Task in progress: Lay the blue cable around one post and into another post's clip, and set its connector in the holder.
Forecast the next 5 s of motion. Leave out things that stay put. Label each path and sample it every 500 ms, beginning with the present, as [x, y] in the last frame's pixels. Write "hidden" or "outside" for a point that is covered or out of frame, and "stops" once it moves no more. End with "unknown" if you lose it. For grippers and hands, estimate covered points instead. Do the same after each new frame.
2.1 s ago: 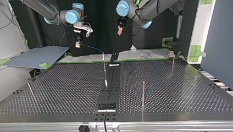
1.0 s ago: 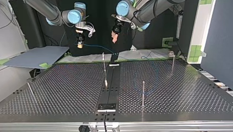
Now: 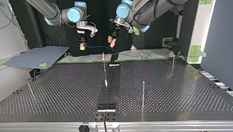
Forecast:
robot's left gripper: [112, 41] [111, 43] [113, 46] [115, 48] [115, 50] [115, 49] [113, 48] [111, 52] [114, 54] [114, 56] [115, 56]
robot's right gripper: [83, 47] [87, 46] [89, 45] [88, 45] [85, 47] [83, 47] [81, 51] [80, 52] [79, 50] [77, 51] [74, 51]

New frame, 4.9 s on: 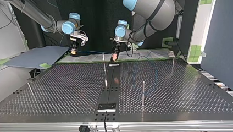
blue cable with connector: [133, 63] [132, 63] [131, 64] [131, 65] [130, 66] [130, 66] [129, 66] [124, 67] [121, 67] [121, 67] [126, 65]
robot's left gripper: [115, 56] [115, 57] [114, 57] [114, 62] [116, 64] [117, 63] [117, 60] [114, 54] [110, 55] [112, 53] [114, 50]
robot's right gripper: [75, 51] [73, 51] [72, 50] [69, 52] [67, 55] stops

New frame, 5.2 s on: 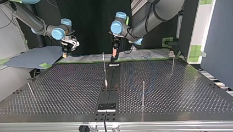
robot's left gripper: [115, 51] [112, 50] [111, 49] [111, 49] [111, 48] [116, 44] [126, 39] [127, 48] [137, 52] [148, 56] [161, 67]

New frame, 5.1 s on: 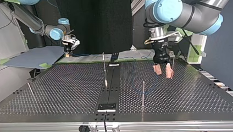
blue cable with connector: [131, 65] [131, 65] [131, 65] [130, 65] [130, 65] [131, 65] [130, 65] [129, 65] [127, 66] [125, 66] [121, 67]
robot's left gripper: [163, 69] [166, 78] [168, 86] [157, 85] [149, 80] [153, 83] [154, 90] [156, 94] [156, 90] stops
robot's right gripper: [69, 54] [69, 54] [69, 54] [68, 54] [67, 55] [67, 55] [67, 55] [63, 55] [60, 57] [55, 58] [47, 65]

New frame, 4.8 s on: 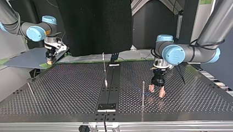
blue cable with connector: [123, 67] [119, 68] [117, 68] stops
robot's right gripper: [52, 61] [36, 70] [32, 70] [29, 69] [25, 75] [30, 76] [28, 76] [31, 76] [32, 75] [29, 76] [27, 77]

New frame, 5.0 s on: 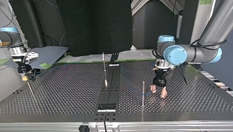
robot's right gripper: [27, 77] [30, 77] [31, 77] [30, 78] [29, 79] [30, 79] stops

